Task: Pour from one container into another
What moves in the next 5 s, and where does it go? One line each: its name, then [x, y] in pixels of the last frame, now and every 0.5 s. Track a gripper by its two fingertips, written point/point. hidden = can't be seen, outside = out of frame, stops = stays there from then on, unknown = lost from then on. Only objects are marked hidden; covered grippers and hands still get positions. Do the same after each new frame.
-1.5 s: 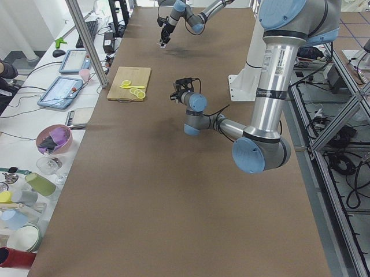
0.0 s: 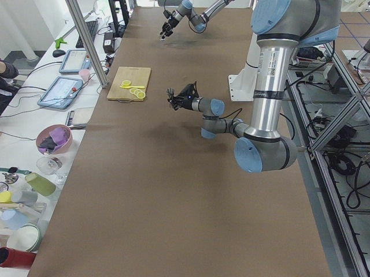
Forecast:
steel jigger: [171, 98] [173, 102] [175, 106] [176, 109] [176, 112] [177, 115] [177, 117] stops
small clear glass: [162, 36] [164, 38] [165, 40] [166, 42] [166, 43] stops
robot's left gripper: [168, 100]/[170, 98] [168, 102]/[169, 100] [171, 107]/[172, 105] [173, 113]/[174, 110] [174, 116]/[175, 114] [174, 119]/[175, 116] [174, 120]/[175, 118] stops
robot's right gripper: [162, 39]/[161, 36] [164, 40]/[162, 37] [165, 43]/[163, 40] [165, 45]/[163, 42] [166, 46]/[164, 44] [167, 47]/[165, 45] [167, 48]/[165, 46] [169, 47]/[165, 42] [169, 47]/[165, 42] [167, 47]/[164, 42] [164, 48]/[160, 43]

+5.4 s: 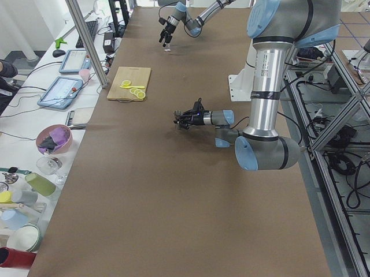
robot's left gripper: [174, 122]/[175, 119] [174, 125]/[178, 115] [174, 125]/[178, 115] [178, 126]/[182, 115] [188, 133]/[193, 123] [194, 129]/[200, 119] [197, 111]/[206, 102] [192, 98]/[202, 91] [184, 84]/[194, 77] [172, 72]/[183, 67] [160, 65]/[171, 61]
robot's right gripper: [163, 48]/[160, 44] [160, 44]/[157, 40] [159, 33]/[158, 29] [170, 23]/[171, 20] [178, 16]/[181, 15] [183, 14]/[187, 10] [190, 11]/[191, 6] stops

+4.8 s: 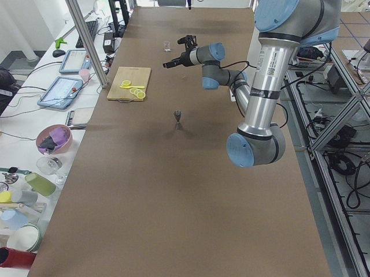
robot's left gripper: [163, 66]/[174, 62] [154, 68]/[165, 63] [145, 79]/[156, 73] [131, 103]/[140, 93] [131, 138]/[141, 124] [151, 174]/[158, 156] [173, 202]/[179, 181] [177, 205]/[182, 184] [175, 203]/[178, 182] stops

